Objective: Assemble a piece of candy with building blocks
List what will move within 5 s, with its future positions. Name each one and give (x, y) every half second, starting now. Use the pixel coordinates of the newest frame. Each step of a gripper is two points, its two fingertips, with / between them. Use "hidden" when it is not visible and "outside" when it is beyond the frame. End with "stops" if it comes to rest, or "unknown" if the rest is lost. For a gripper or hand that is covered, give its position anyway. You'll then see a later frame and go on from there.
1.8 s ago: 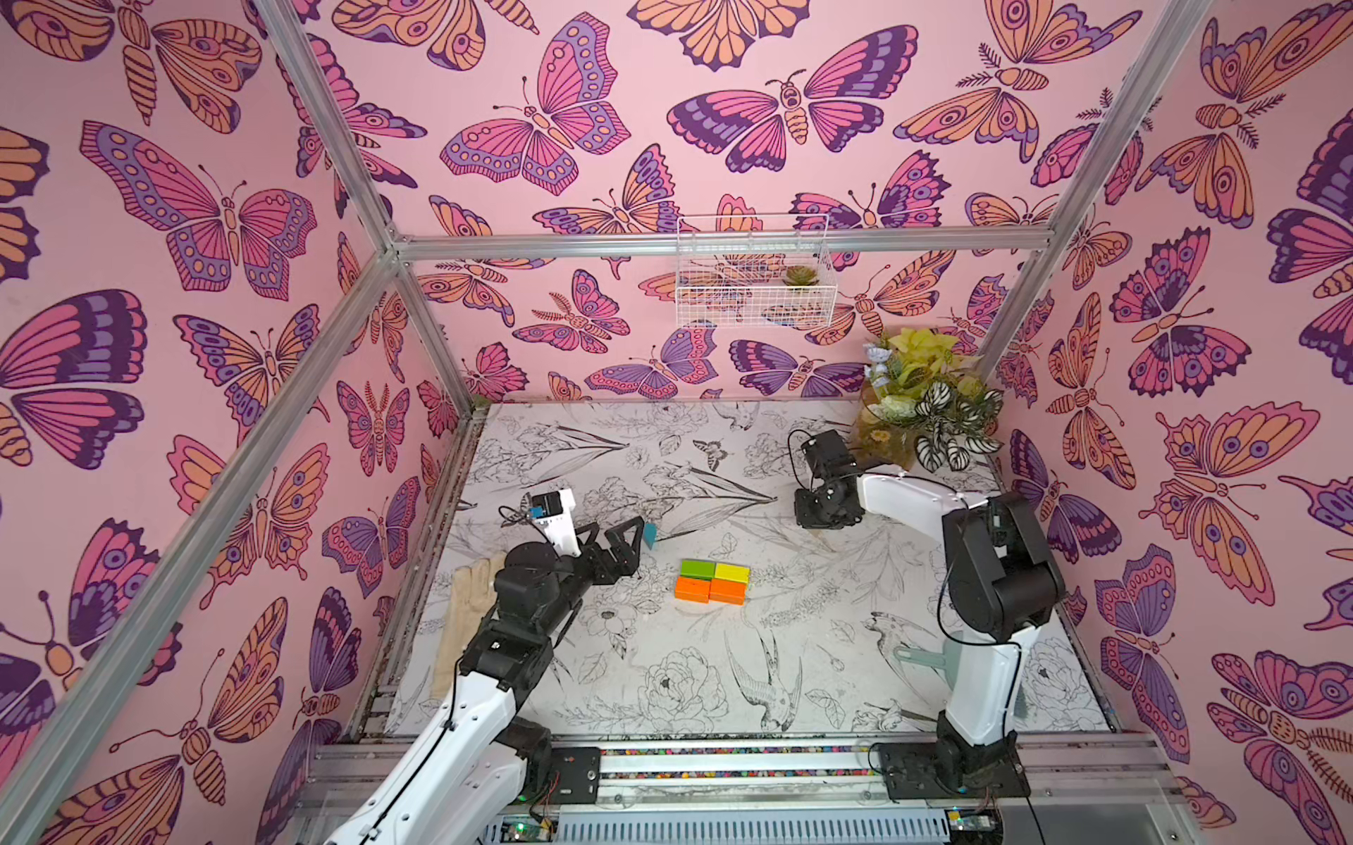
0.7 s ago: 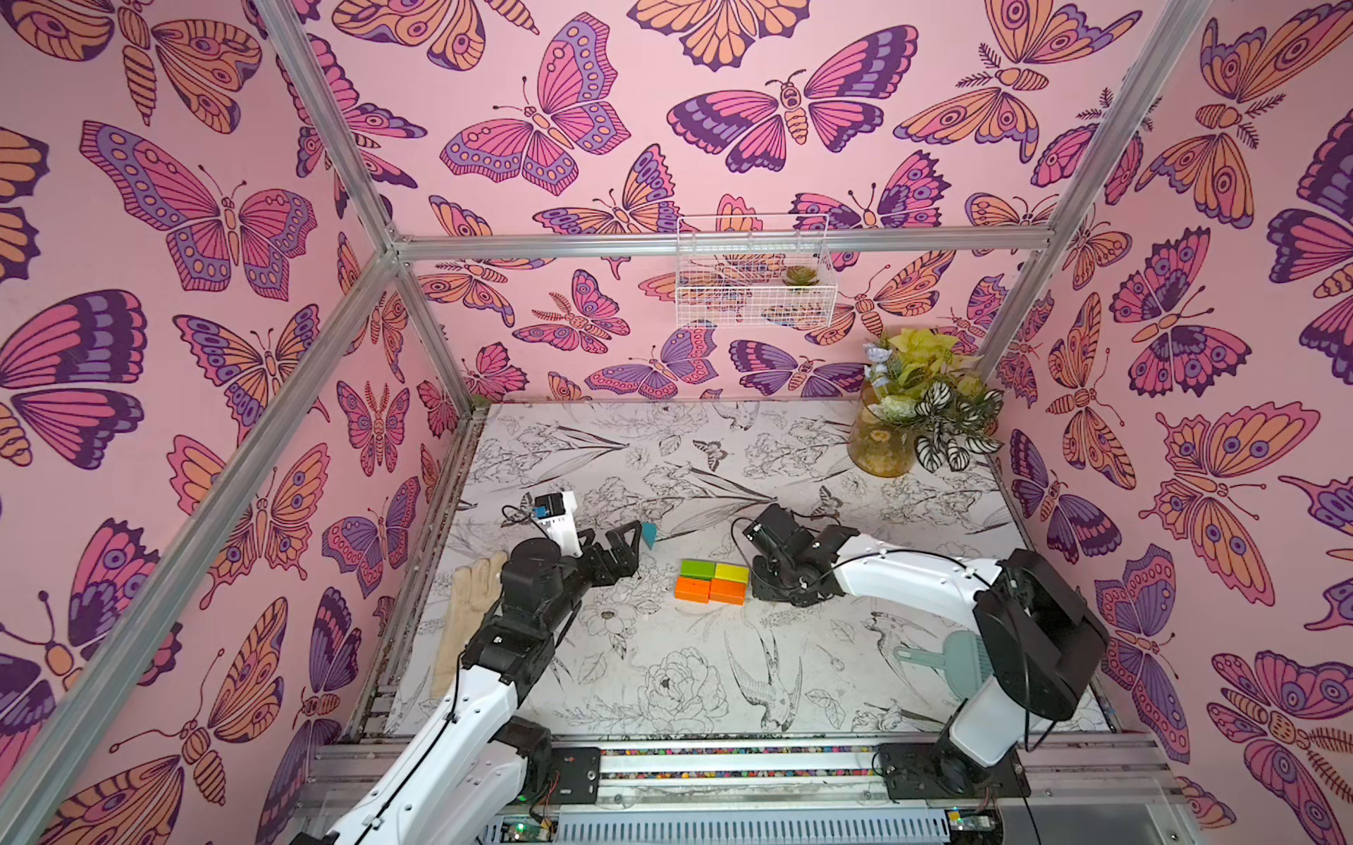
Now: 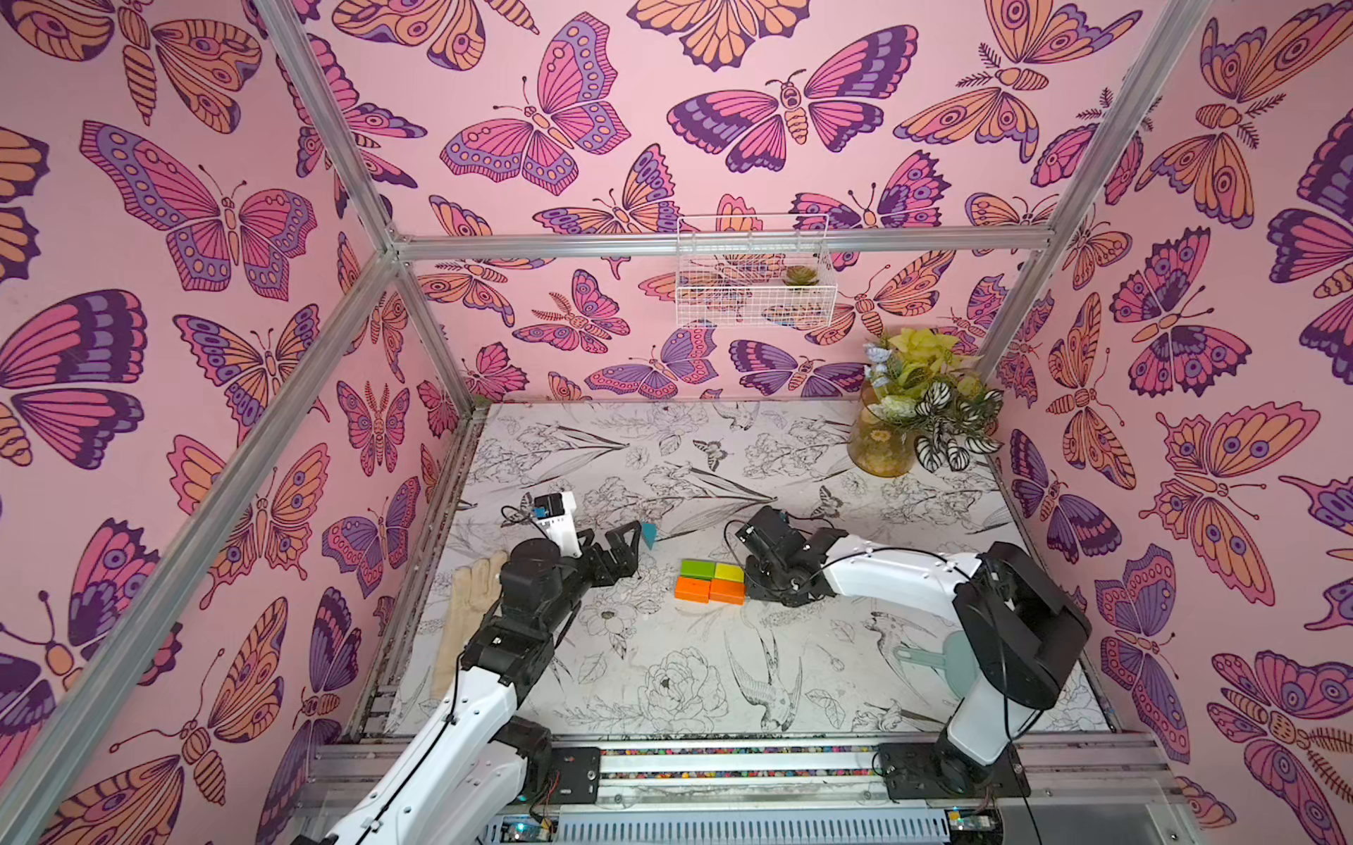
robot's left gripper: (592, 532)/(637, 524) (592, 532)/(637, 524) (592, 533)/(637, 525) (592, 533)/(637, 525) (593, 536)/(639, 527) (614, 504)/(653, 492) (641, 540)/(673, 529) (638, 540)/(669, 526) stops
robot's right gripper: (753, 586)/(767, 588) (748, 584)/(762, 586) (748, 585)/(762, 586) (746, 586)/(764, 587) (747, 569)/(767, 570) (754, 549)/(774, 550) (778, 562)/(798, 564) stops

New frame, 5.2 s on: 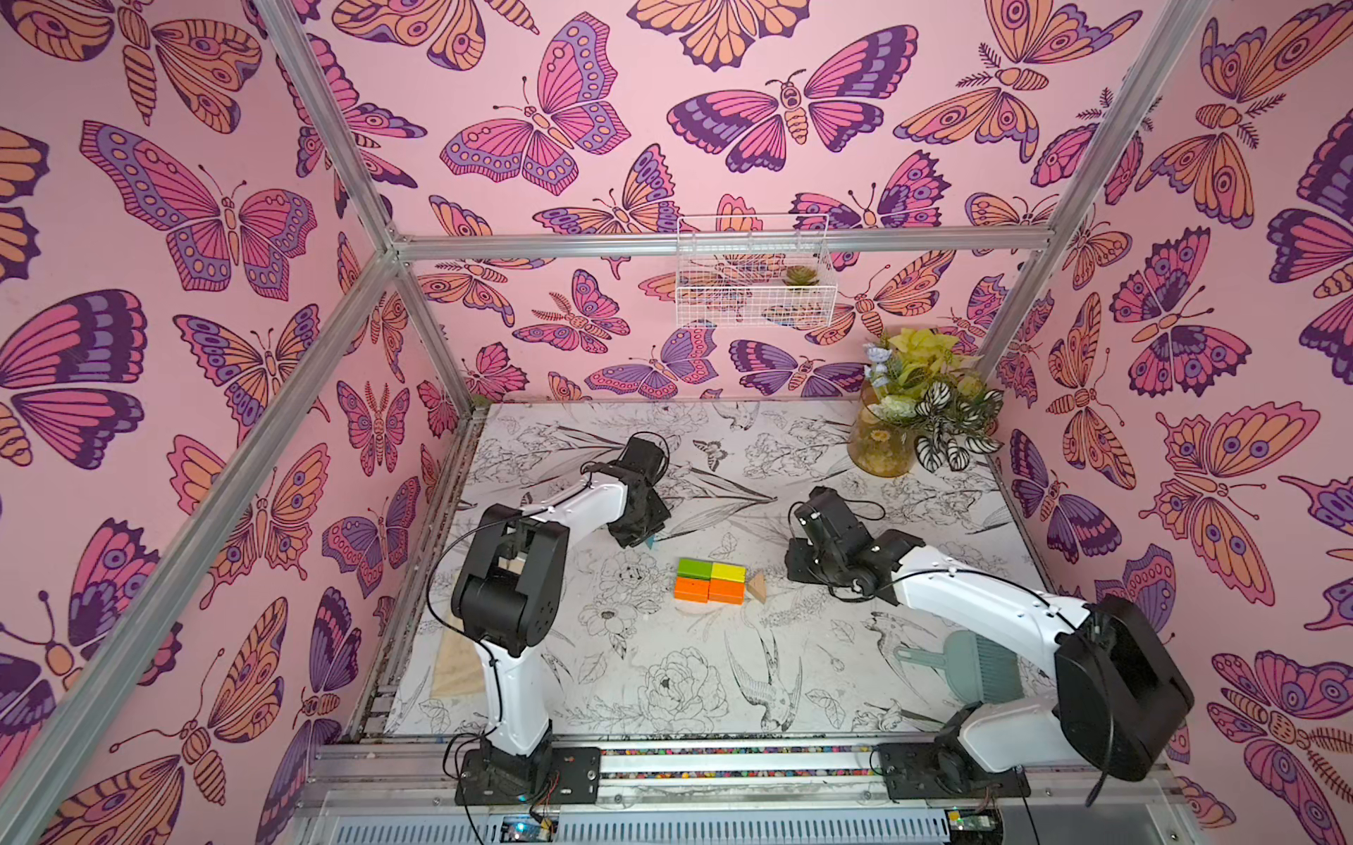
teal triangular block: (649, 537) (446, 486) (434, 502) (428, 509) hidden hidden hidden hidden hidden hidden hidden
robot's left gripper: (646, 535)/(655, 529) (639, 536)/(640, 535) (583, 518)/(606, 504) (493, 551)/(518, 517) (476, 545)/(491, 504) (436, 535)/(452, 493) (429, 537)/(446, 498) (435, 527)/(449, 490) (437, 521)/(451, 484) (445, 524)/(454, 488) (436, 532)/(452, 499)
robot's right gripper: (786, 560)/(805, 562) (785, 560)/(805, 562) (763, 531)/(783, 531) (734, 526)/(755, 524) (735, 531)/(755, 529) (728, 527)/(749, 525) (724, 523)/(745, 521) (721, 523)/(743, 521) stops

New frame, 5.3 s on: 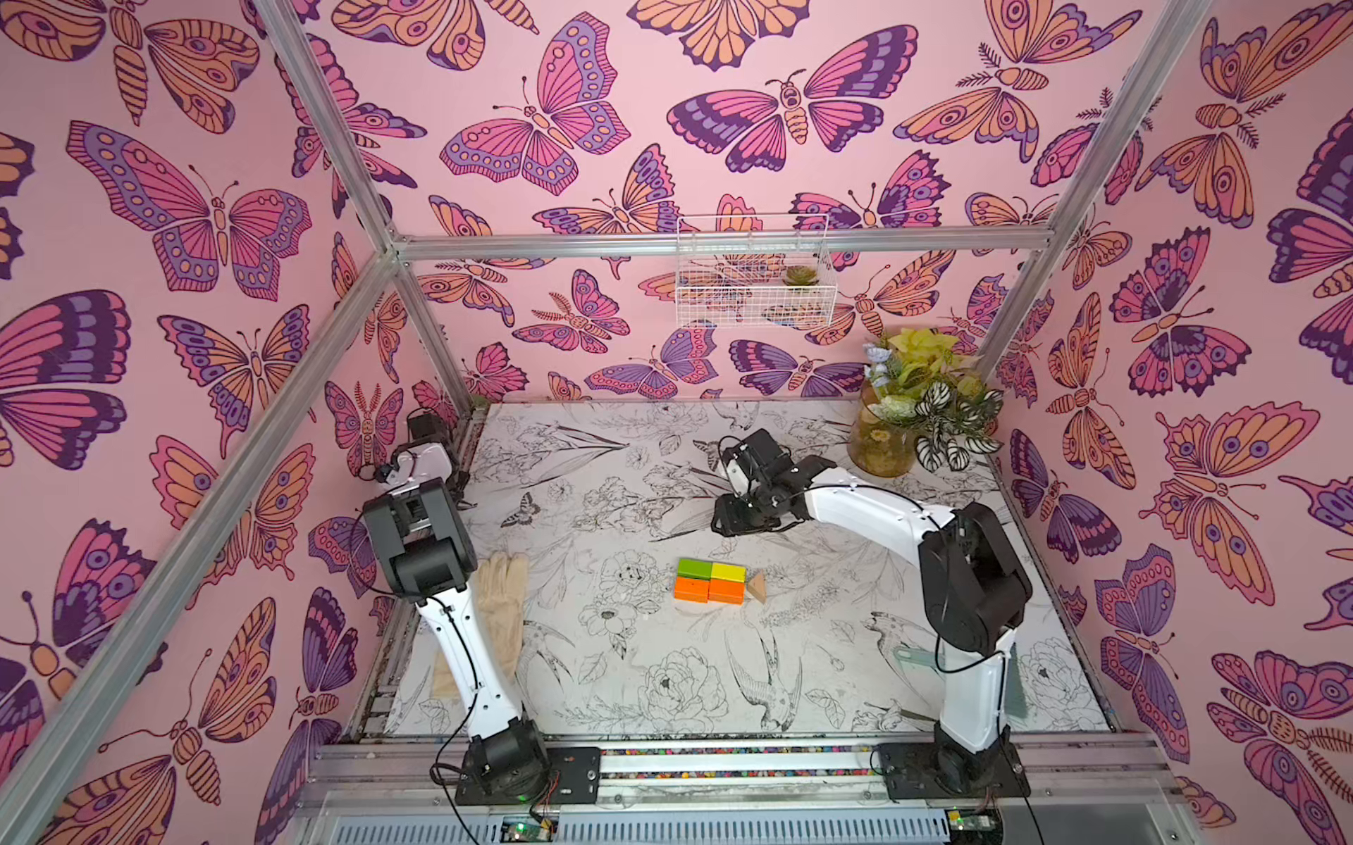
robot's left gripper: (432, 526)/(450, 494) (433, 522)/(449, 495) (436, 520)/(450, 492) (435, 526)/(445, 504) (431, 534)/(441, 512) (435, 523)/(436, 522) (426, 535)/(439, 511) (409, 476)/(438, 464) (408, 472)/(440, 459) (417, 512)/(445, 489) (419, 517)/(447, 493)

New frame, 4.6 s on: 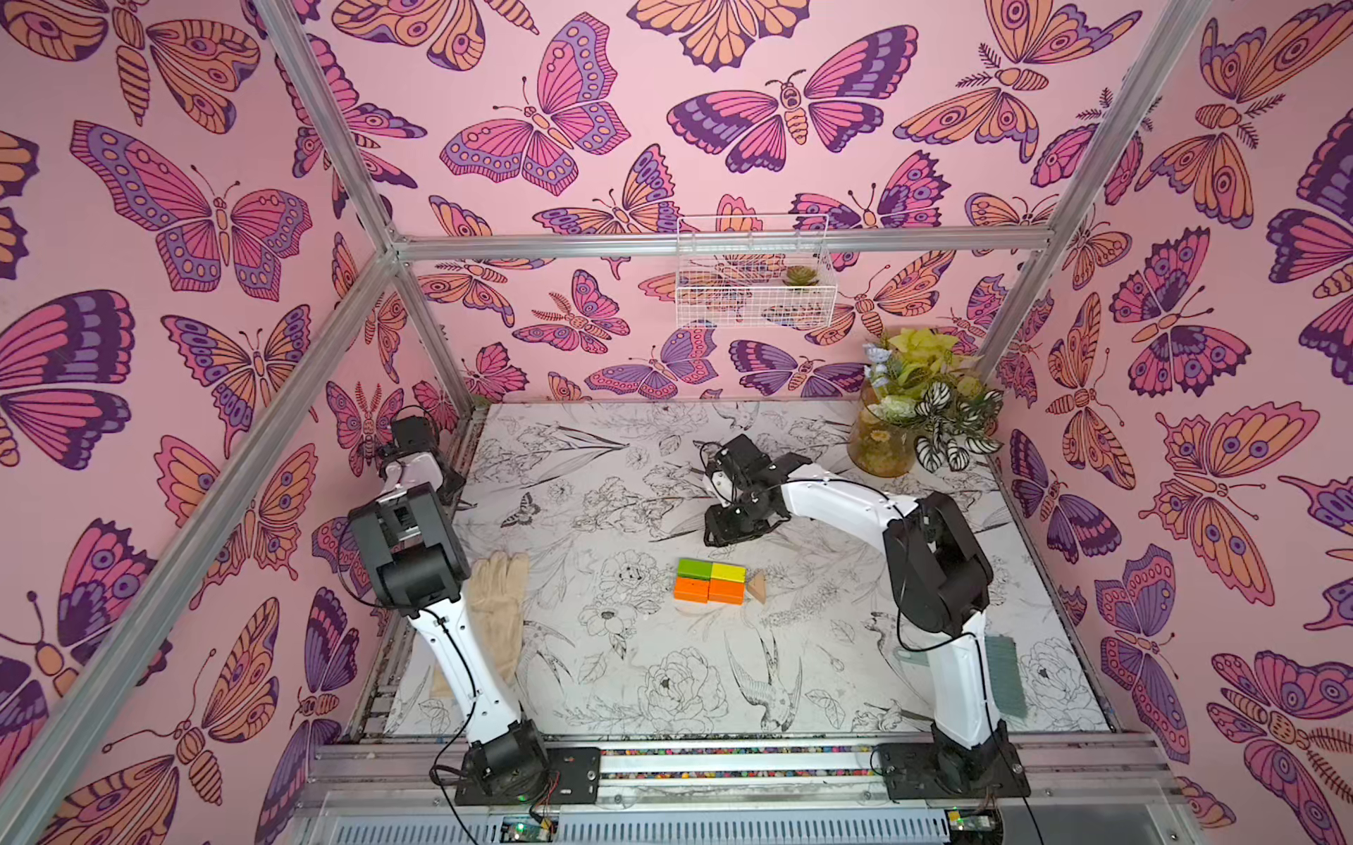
robot's left gripper: (418, 512)/(446, 488) (421, 520)/(448, 496) (419, 497)/(449, 472) (426, 427)/(477, 404) (421, 513)/(489, 493) (433, 525)/(482, 478) (426, 504)/(459, 451) (420, 500)/(447, 451) (420, 512)/(446, 468) (420, 513)/(443, 470) (413, 523)/(451, 492)
robot's right gripper: (705, 543)/(724, 538) (705, 546)/(724, 542) (703, 537)/(723, 531) (628, 426)/(655, 411) (555, 460)/(581, 443) (683, 421)/(720, 397) (797, 446)/(841, 437) (793, 457)/(824, 456) stops

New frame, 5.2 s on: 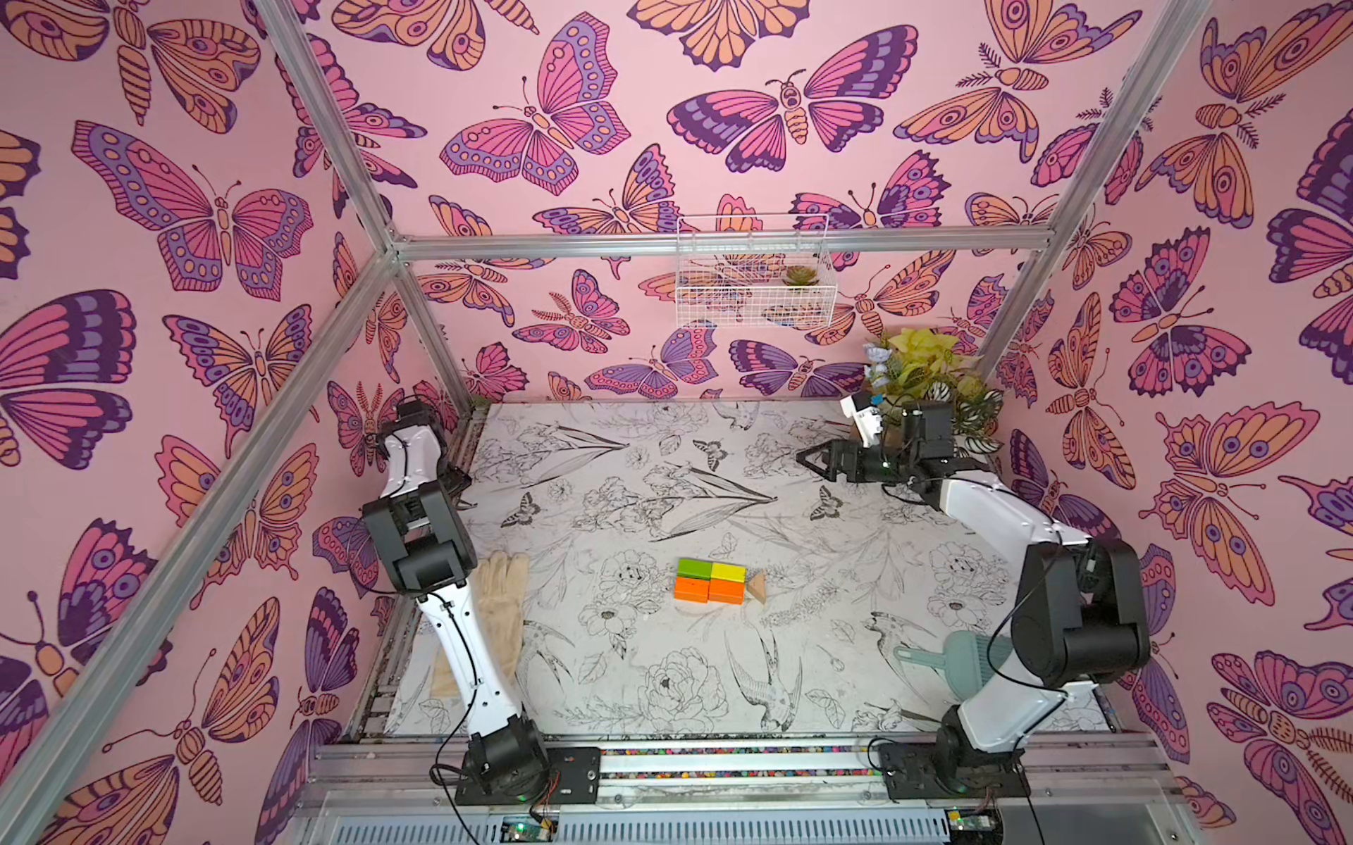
robot's left gripper: (410, 523)/(453, 497) (432, 509)/(463, 488) (433, 507)/(463, 484) (437, 506)/(463, 486) (466, 488)/(487, 471) (436, 500)/(461, 471) (435, 507)/(457, 475) (414, 525)/(444, 496) (410, 530)/(445, 501) (404, 535)/(447, 512) (418, 521)/(459, 503)

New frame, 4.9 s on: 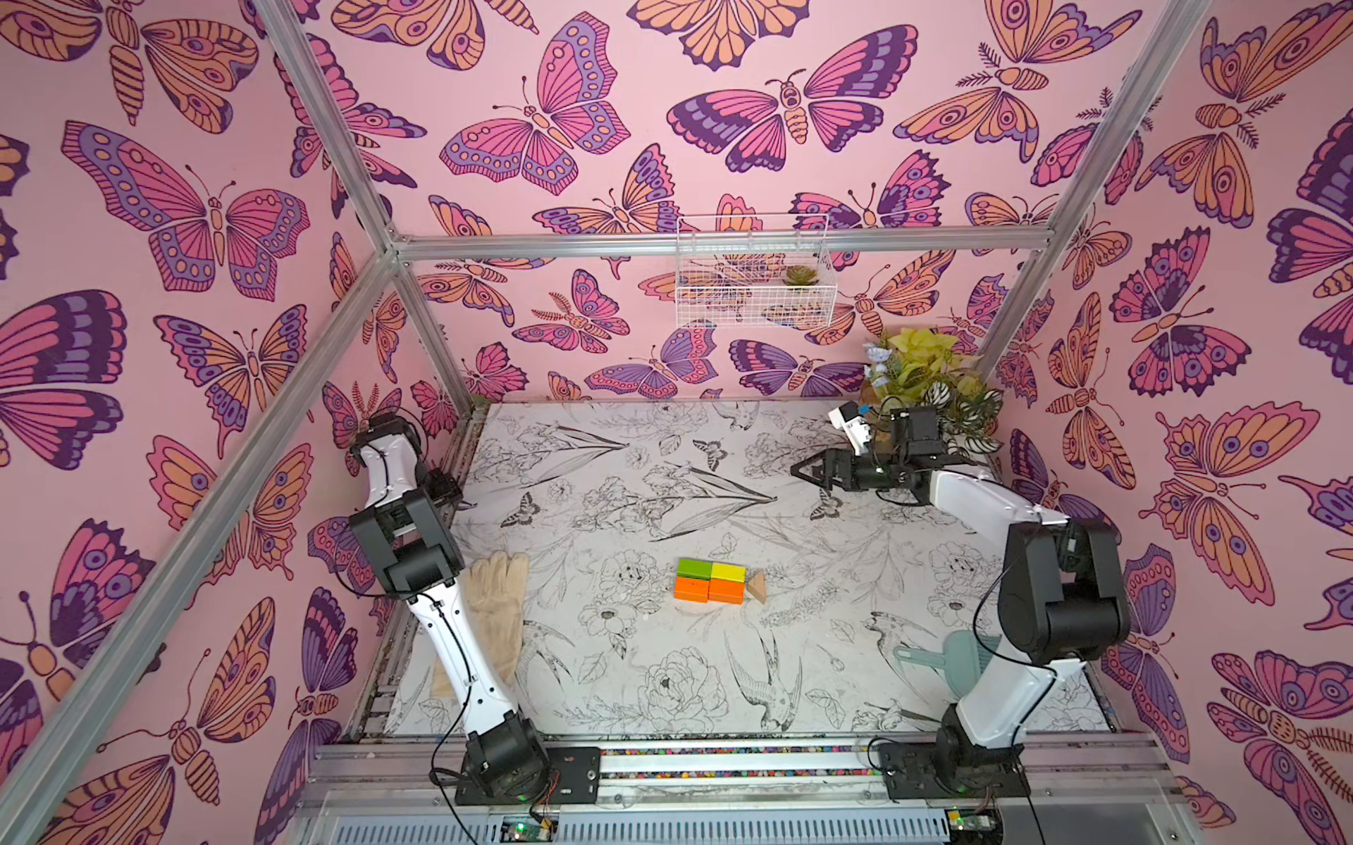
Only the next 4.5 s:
robot's left gripper: (416, 526)/(457, 506) (428, 503)/(464, 488) (432, 495)/(466, 479) (444, 485)/(457, 480) (446, 493)/(447, 493) (439, 506)/(440, 506) (430, 549)/(432, 549) (405, 586)/(418, 573) (406, 568)/(434, 544) (413, 556)/(440, 535)
robot's right gripper: (792, 470)/(812, 473) (792, 472)/(812, 474) (789, 466)/(808, 468) (779, 469)/(800, 469) (776, 473)/(797, 472) (772, 472)/(793, 471) (773, 471)/(794, 467) (769, 468)/(789, 459) stops

